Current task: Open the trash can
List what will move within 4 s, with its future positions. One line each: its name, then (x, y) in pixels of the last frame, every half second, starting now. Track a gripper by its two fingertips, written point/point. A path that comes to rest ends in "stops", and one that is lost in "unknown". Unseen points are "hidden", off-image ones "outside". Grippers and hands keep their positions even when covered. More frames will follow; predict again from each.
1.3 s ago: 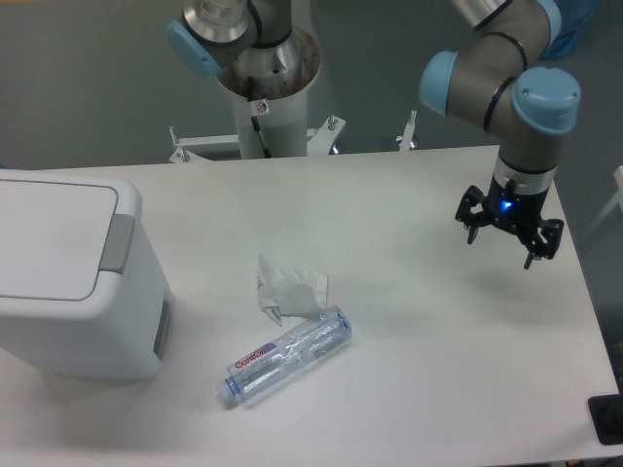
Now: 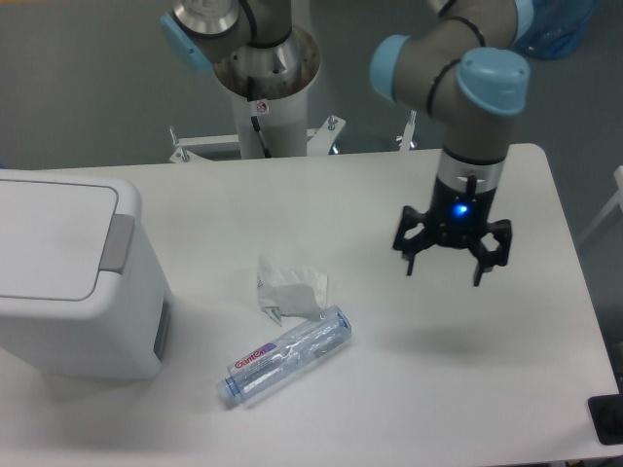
gripper: (467, 298)/(405, 288) (374, 320)/(306, 314) (251, 300)/(174, 284) (194, 278)/(116, 263) (196, 285)/(121, 271) (192, 285)/(119, 271) (192, 284)/(118, 271) (227, 293)/(155, 285) (365, 322)/(300, 319)

